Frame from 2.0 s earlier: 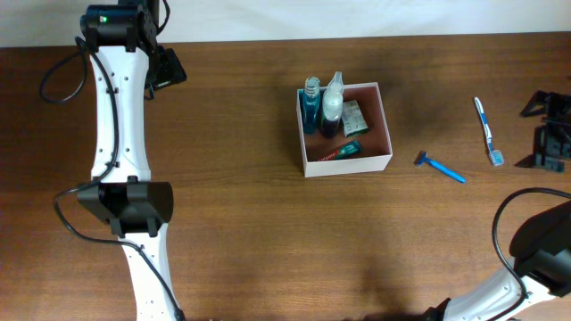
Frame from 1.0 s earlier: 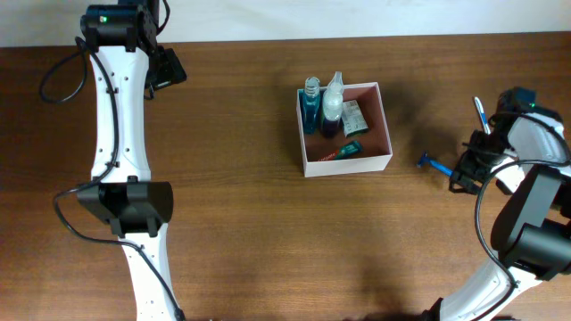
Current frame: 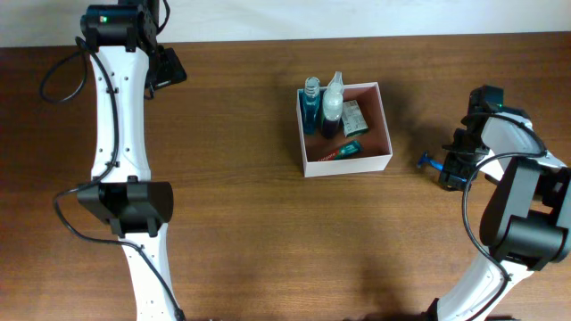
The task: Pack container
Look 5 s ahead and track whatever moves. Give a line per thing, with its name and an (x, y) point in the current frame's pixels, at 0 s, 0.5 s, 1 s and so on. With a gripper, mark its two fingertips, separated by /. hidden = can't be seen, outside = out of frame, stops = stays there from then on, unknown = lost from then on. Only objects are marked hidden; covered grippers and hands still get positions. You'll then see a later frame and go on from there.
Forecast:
blue razor: (441, 168) (441, 168) (441, 168) (441, 168) (440, 167) (441, 166) (454, 151) (471, 123) (472, 109) stops
robot's right gripper: (459, 155)/(448, 188) (453, 156)/(443, 188) (449, 164)/(441, 185) (447, 168)/(443, 178) (447, 168)/(444, 174) (448, 170)/(446, 173) (456, 159)/(456, 160) (476, 98)/(477, 100) (443, 78)/(457, 98) (474, 65)/(481, 101) (473, 84)/(471, 116)

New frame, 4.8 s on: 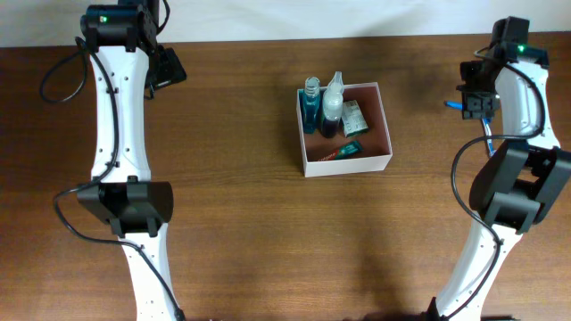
blue razor: (469, 110) (469, 110) (469, 110) (469, 110) (469, 110) (469, 118) (470, 126) stops
robot's right gripper: (466, 83)/(467, 115) (476, 85)/(472, 115) (477, 84)/(473, 113) (477, 86)/(477, 87) (468, 99)/(468, 99) (465, 110)/(465, 110) (462, 122)/(462, 122) (485, 84)/(492, 108) (480, 94)/(491, 127) (468, 108)/(473, 138) (464, 117)/(468, 145)

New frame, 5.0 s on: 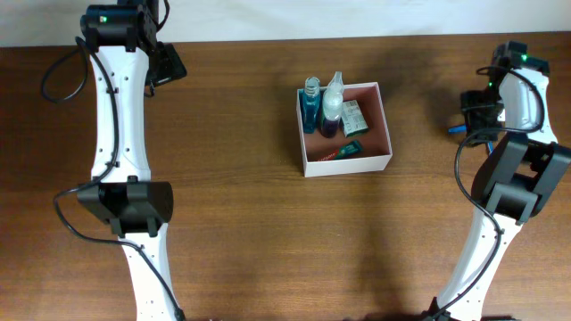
blue razor: (471, 126) (471, 126) (471, 126) (472, 128) (474, 133) (475, 120) (479, 87) (455, 80) (414, 92) (373, 105) (351, 128)
robot's right gripper: (464, 117)/(468, 145) (464, 119)/(468, 145) (464, 124)/(467, 146) (465, 132)/(466, 140) (469, 136)/(470, 139) (475, 126)/(475, 126) (491, 79)/(491, 79) (431, 76)/(431, 76) (385, 78)/(386, 78) (367, 93)/(369, 94) (360, 104)/(366, 105)

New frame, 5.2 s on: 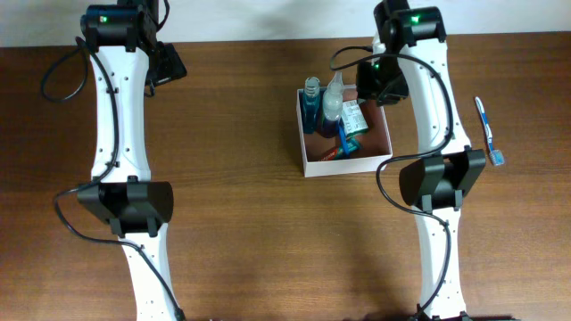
blue and white toothbrush: (488, 132) hidden (488, 132) (488, 132) (488, 132) (488, 132) (487, 132) (482, 132) (481, 127) (456, 113) (395, 99)
robot's right gripper: (360, 103)/(376, 105) (432, 87)/(472, 102) (481, 97)/(524, 106) (477, 108)/(517, 106) (466, 122)/(503, 119) (461, 130)/(497, 126) (463, 131)/(491, 128) (477, 128)/(479, 128) (476, 132)/(476, 132) (454, 87)/(454, 87) (391, 83)/(391, 83)

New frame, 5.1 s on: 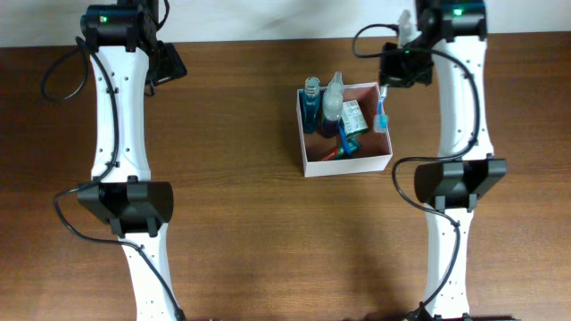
blue and white toothbrush: (383, 96) (355, 119) (352, 131) stops
robot's right gripper: (381, 85)/(381, 85) (359, 106)/(359, 106) (355, 103)/(370, 111) (367, 87)/(400, 106) (475, 45)/(515, 75) (483, 74)/(533, 100) (481, 76)/(531, 101) (522, 130)/outside (495, 161)/(568, 169) (436, 176)/(498, 170) (421, 185)/(478, 180)

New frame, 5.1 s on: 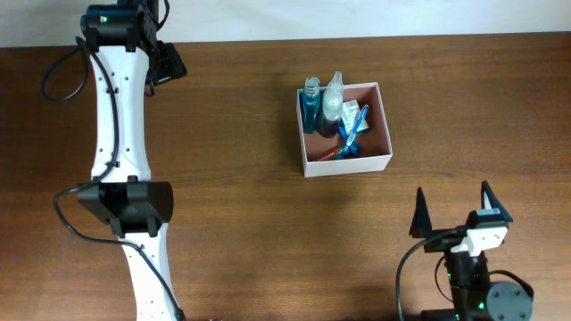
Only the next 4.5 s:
robot's left gripper: (126, 93)/(170, 76) (126, 93)/(170, 76) (126, 93)/(170, 76) (126, 93)/(170, 76) (126, 93)/(170, 76) (126, 95)/(170, 79) (135, 6)/outside outside (68, 69)/(139, 72) (89, 173)/(153, 170)
robot's right gripper: (421, 189)/(478, 183) (410, 192)/(462, 187) (401, 198)/(449, 194) stops

